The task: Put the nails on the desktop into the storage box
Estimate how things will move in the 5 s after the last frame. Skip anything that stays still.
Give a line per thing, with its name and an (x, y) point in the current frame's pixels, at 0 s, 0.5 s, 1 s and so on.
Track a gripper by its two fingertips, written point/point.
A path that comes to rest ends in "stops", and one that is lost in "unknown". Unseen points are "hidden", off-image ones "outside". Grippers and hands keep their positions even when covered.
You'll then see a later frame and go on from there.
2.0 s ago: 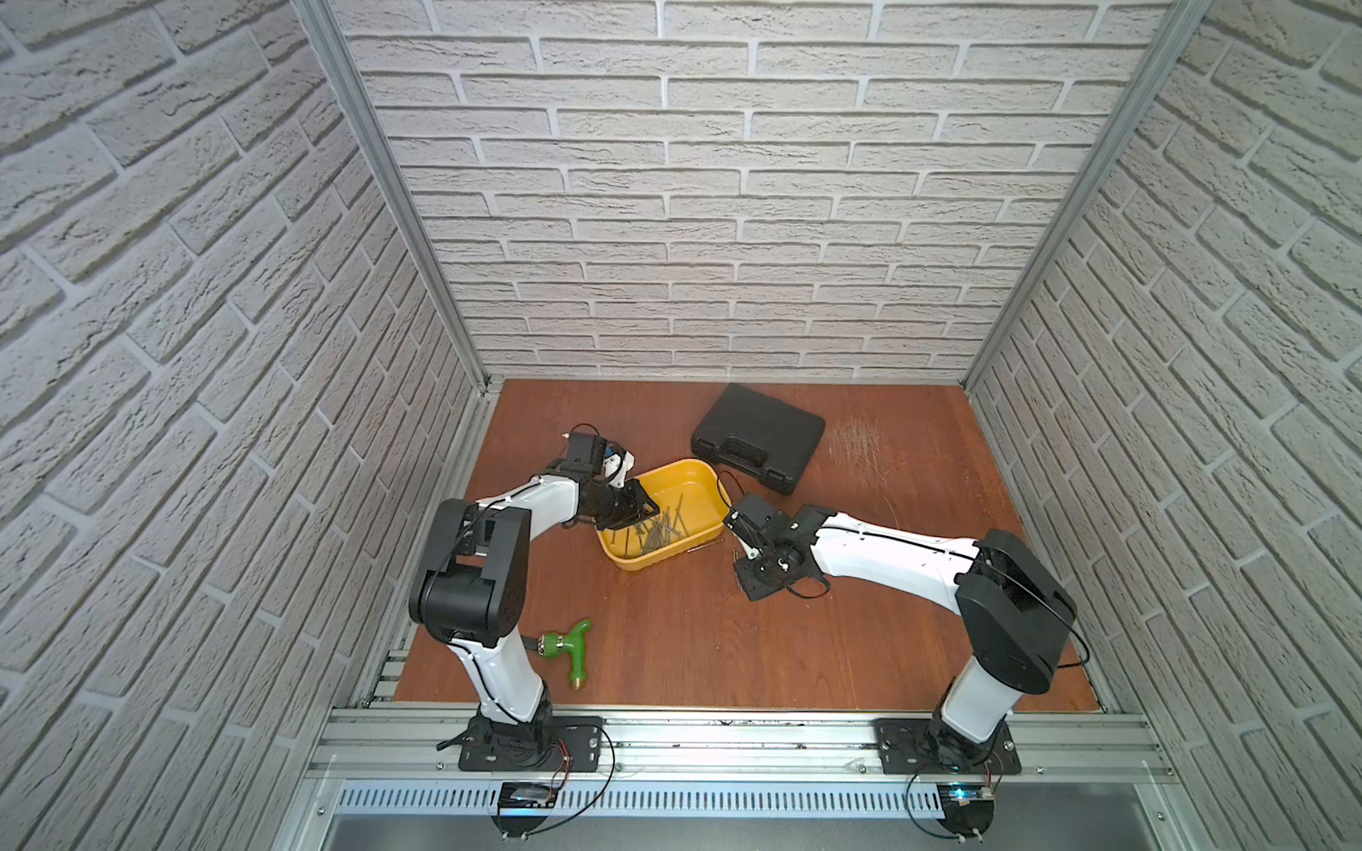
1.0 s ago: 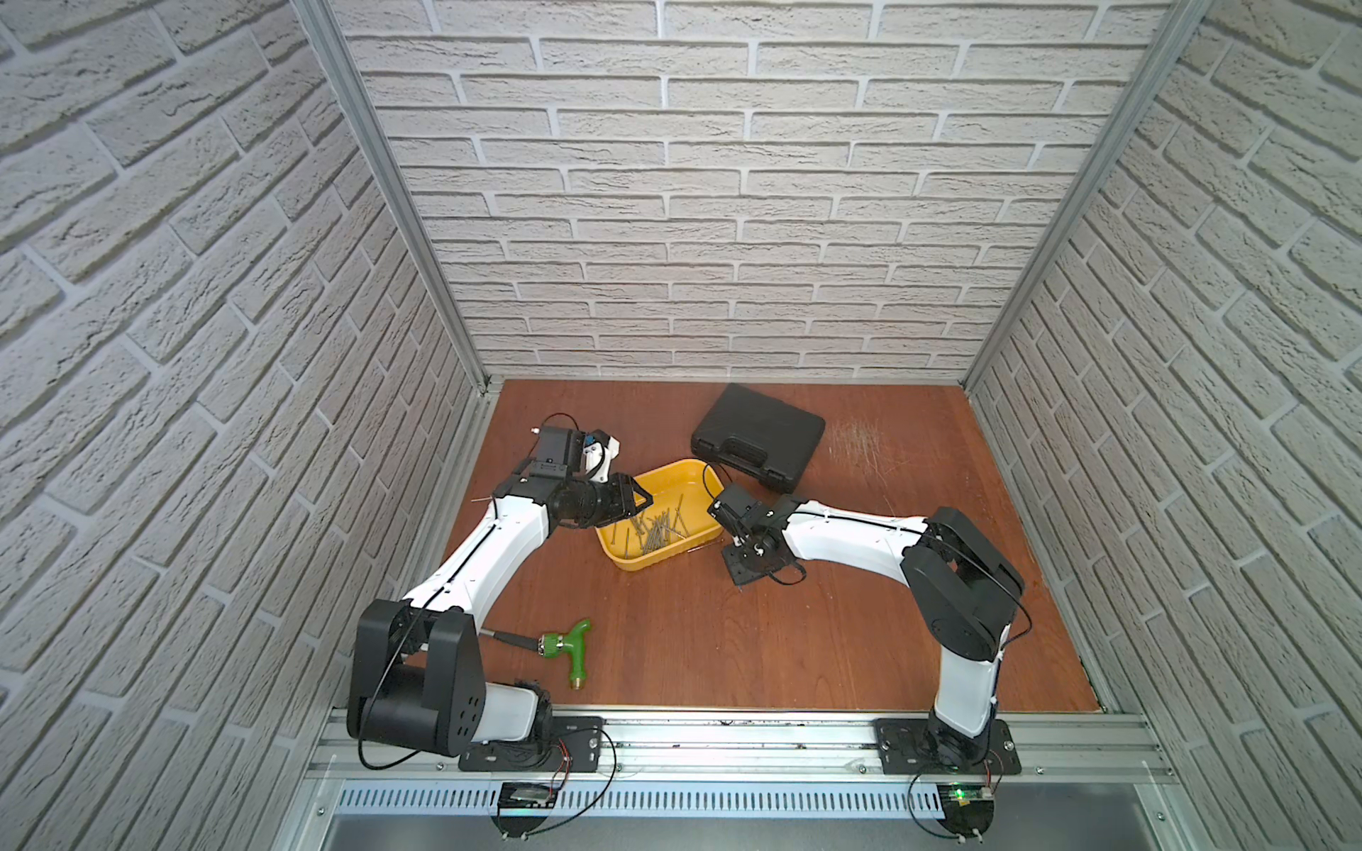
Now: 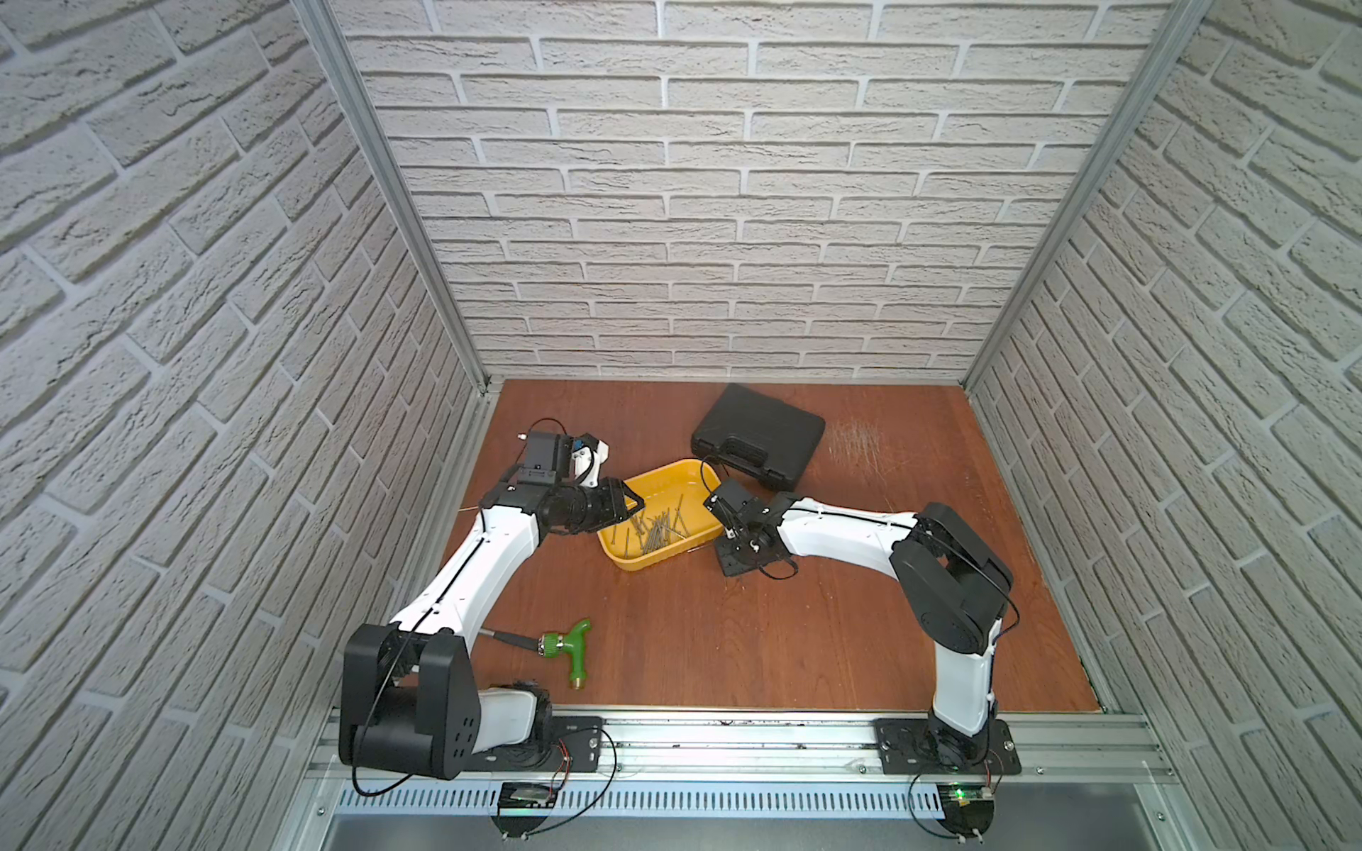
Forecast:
robot's left gripper: (625, 511)/(643, 504) (627, 514)/(648, 506) (674, 519)/(709, 543) (693, 512)/(705, 570) (708, 498)/(717, 541) (711, 501)/(717, 528) (715, 511)/(716, 513) (714, 518)/(715, 521) (648, 472)/(650, 473) (645, 503)/(647, 503) (643, 519)/(647, 518)
robot's right gripper: (732, 561)/(740, 559) (755, 564)/(756, 564) (747, 531)/(747, 531) (735, 522)/(736, 523) (720, 507)/(720, 507) (709, 515)/(709, 516) (706, 512)/(706, 513) (703, 494)/(713, 514) (765, 467)/(791, 479) (736, 525)/(761, 504) (723, 549)/(751, 516)

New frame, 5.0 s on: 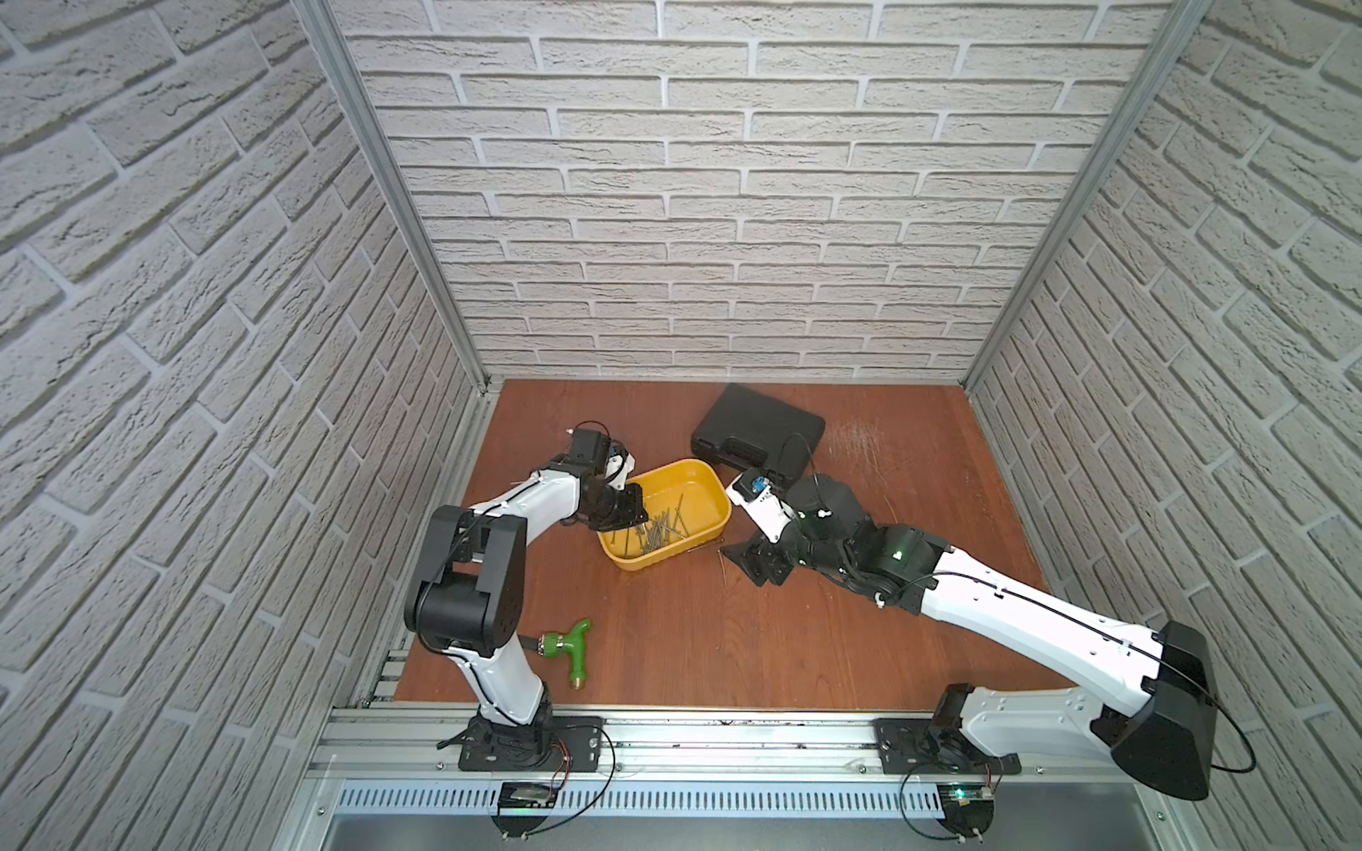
robot's left gripper: (643, 519)/(647, 518) (634, 507)/(650, 503) (614, 498)/(635, 494) (599, 507)/(621, 501) (600, 511)/(624, 505) (650, 517)/(679, 537) (651, 506)/(679, 553) (646, 508)/(672, 559) (644, 509)/(671, 560) (648, 513)/(670, 563) (678, 519)/(689, 570)
robot's right gripper: (723, 549)/(751, 516) (730, 573)/(759, 552) (722, 587)/(749, 569) (720, 582)/(736, 573) (730, 581)/(731, 581) (761, 560)/(761, 560) (740, 587)/(759, 575) (741, 587)/(756, 574) (739, 586)/(739, 585) (739, 569)/(740, 569) (738, 568)/(755, 560)

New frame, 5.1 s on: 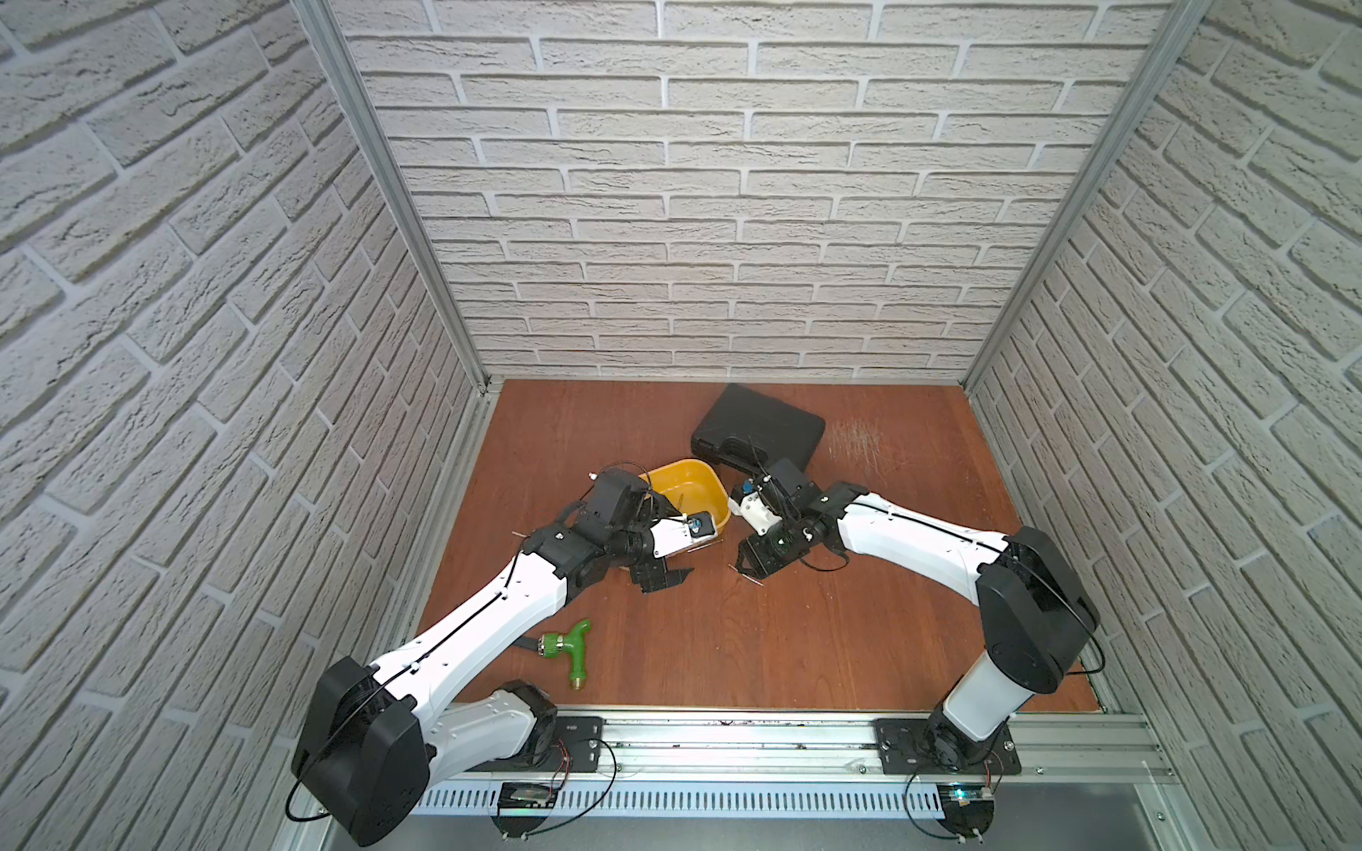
robot's left gripper: (679, 516)/(690, 568) (665, 513)/(682, 566) (650, 518)/(671, 569) (648, 518)/(669, 569) (635, 509)/(662, 556) (607, 499)/(646, 535) (599, 505)/(641, 540) (615, 516)/(654, 547) stops
robot's right gripper: (739, 569)/(757, 559) (727, 574)/(743, 559) (724, 567)/(734, 557) (727, 564)/(729, 562) (719, 521)/(721, 520) (679, 482)/(681, 482) (670, 503)/(693, 496) (756, 534)/(757, 534) (732, 536)/(733, 537) (718, 531)/(719, 531) (728, 575)/(732, 575)

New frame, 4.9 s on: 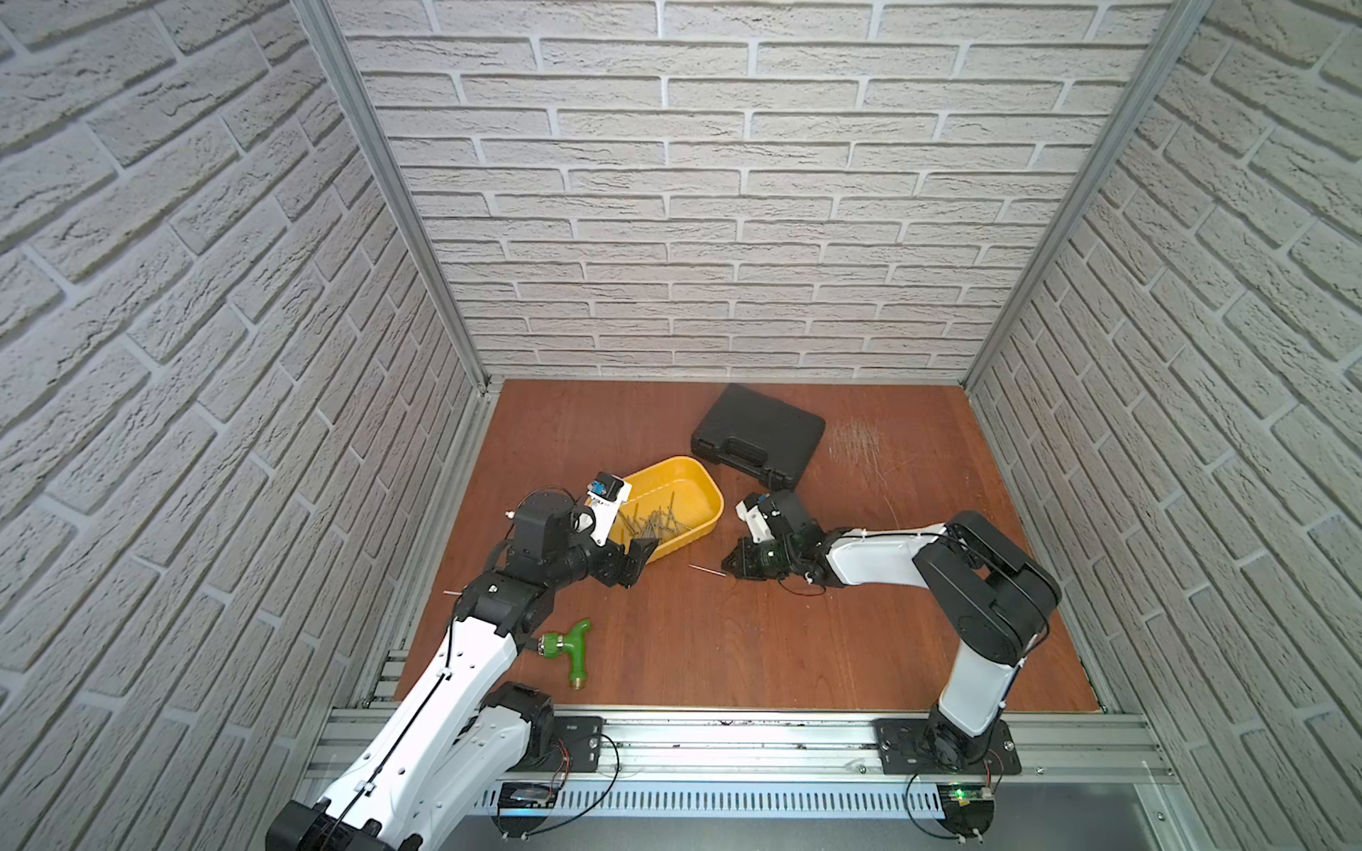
thin metal nail: (711, 570) hidden hidden hidden hidden hidden hidden hidden hidden hidden (681, 528)
robot's left gripper: (614, 519)/(655, 542) (609, 519)/(651, 540) (555, 516)/(600, 514) (594, 559)/(635, 557) (600, 600)/(639, 599) (602, 594)/(636, 594) (610, 602)/(637, 604) (627, 600)/(640, 604) (637, 602)/(639, 602) (654, 567)/(656, 567) (677, 528)/(678, 528)
robot's right gripper: (723, 567)/(724, 567) (712, 594)/(726, 581) (679, 616)/(695, 601) (707, 577)/(729, 568) (730, 568)/(751, 562) (733, 567)/(754, 561) (737, 567)/(758, 561) (738, 556)/(761, 550) (739, 541)/(779, 536) (732, 524)/(766, 527) (697, 506)/(722, 513)

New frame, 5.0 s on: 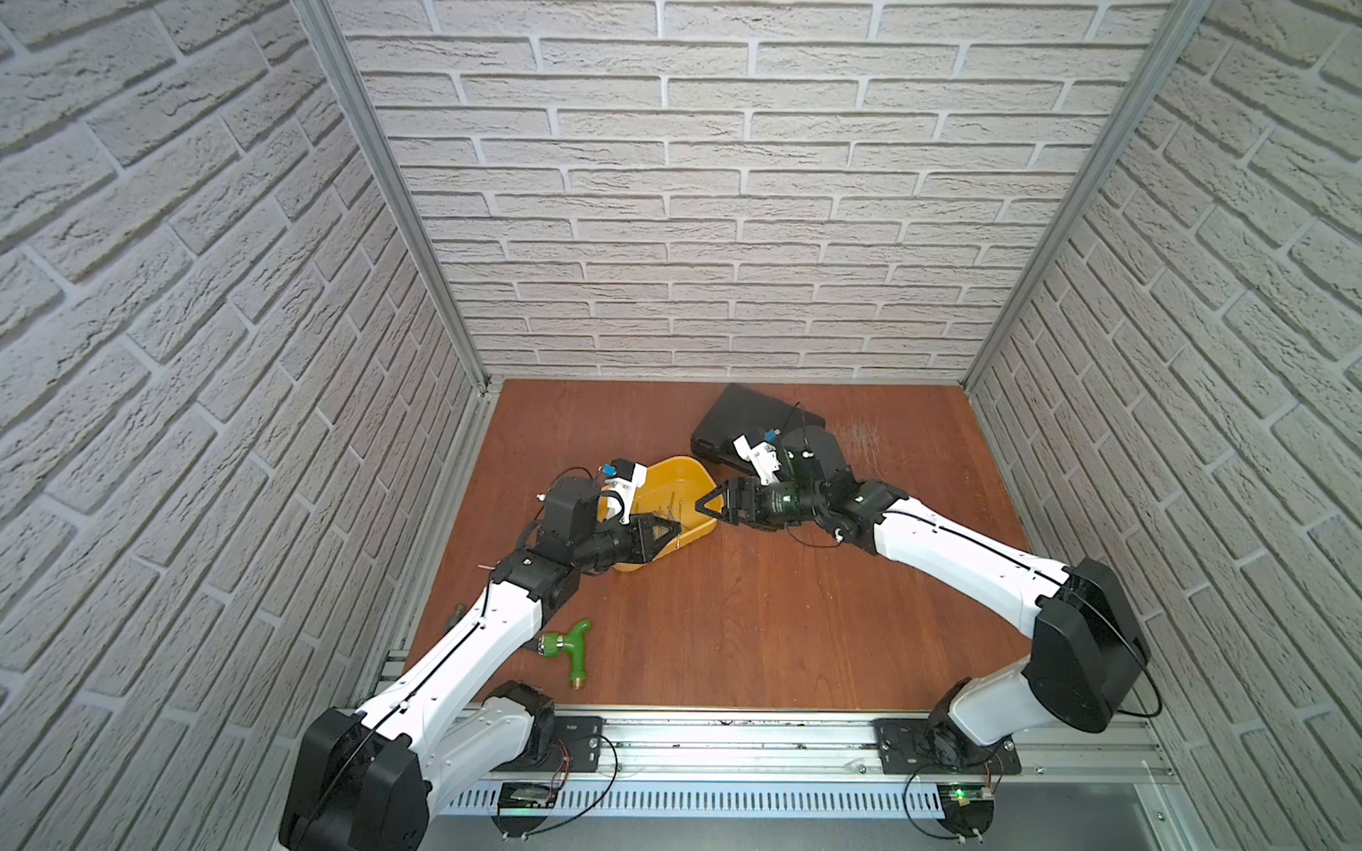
thin metal nail: (681, 528) (683, 528) (683, 528) (683, 528) (673, 508) (662, 504) (658, 520) stops
robot's left gripper: (677, 528)/(678, 528) (681, 529)/(682, 528) (681, 527)/(683, 527) (680, 526)/(682, 526) (666, 527)/(682, 526) (607, 541)/(637, 535) (579, 563)/(615, 551) (573, 568)/(611, 552) (548, 542)/(599, 524) (524, 528)/(578, 515) (493, 513)/(547, 500)
robot's right gripper: (697, 506)/(722, 513) (679, 506)/(698, 510) (675, 504)/(687, 507) (672, 509)/(677, 511) (675, 505)/(676, 505) (651, 481)/(653, 480) (656, 504)/(657, 503) (658, 506)/(670, 503) (791, 451)/(813, 447) (870, 510)/(907, 509) (873, 495)/(909, 495)

